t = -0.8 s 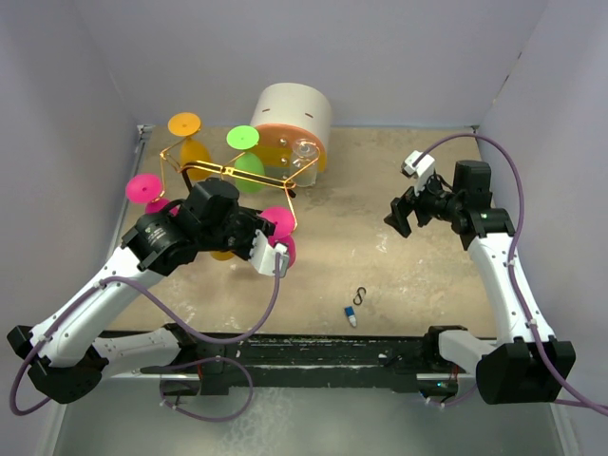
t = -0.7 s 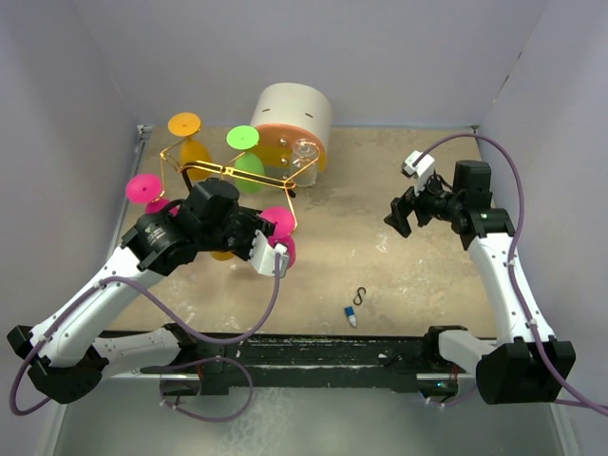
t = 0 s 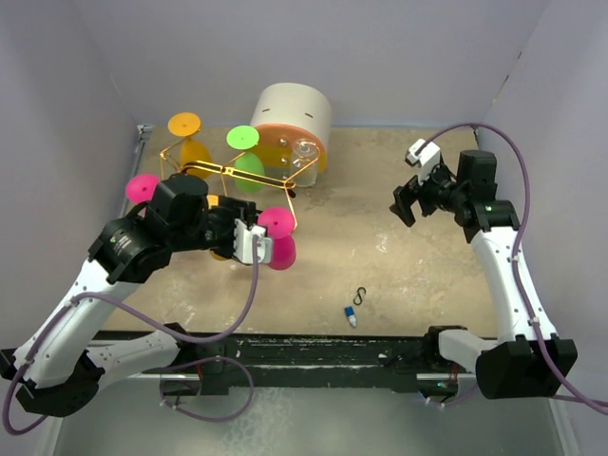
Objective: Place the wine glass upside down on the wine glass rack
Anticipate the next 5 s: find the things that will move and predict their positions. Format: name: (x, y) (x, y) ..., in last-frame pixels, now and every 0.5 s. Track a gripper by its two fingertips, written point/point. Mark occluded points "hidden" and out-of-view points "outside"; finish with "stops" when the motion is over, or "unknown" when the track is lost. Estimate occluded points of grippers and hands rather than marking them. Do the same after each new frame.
robot's left gripper: (256, 209)/(255, 237) (176, 146)/(212, 180) (117, 142)/(166, 150) (127, 153)/(173, 161) (129, 158)/(175, 167) (129, 160)/(176, 169) (130, 161)/(177, 170) (131, 162)/(177, 171) (129, 163)/(175, 171) stops
robot's right gripper: (391, 207)/(415, 182) (405, 182)/(438, 166) (428, 155)/(469, 148) (435, 157)/(479, 149) (439, 162)/(485, 154) (440, 165)/(486, 156) (443, 166)/(489, 157) (442, 167)/(487, 158) (445, 167)/(492, 158) (450, 167)/(498, 160) (450, 168)/(497, 160)

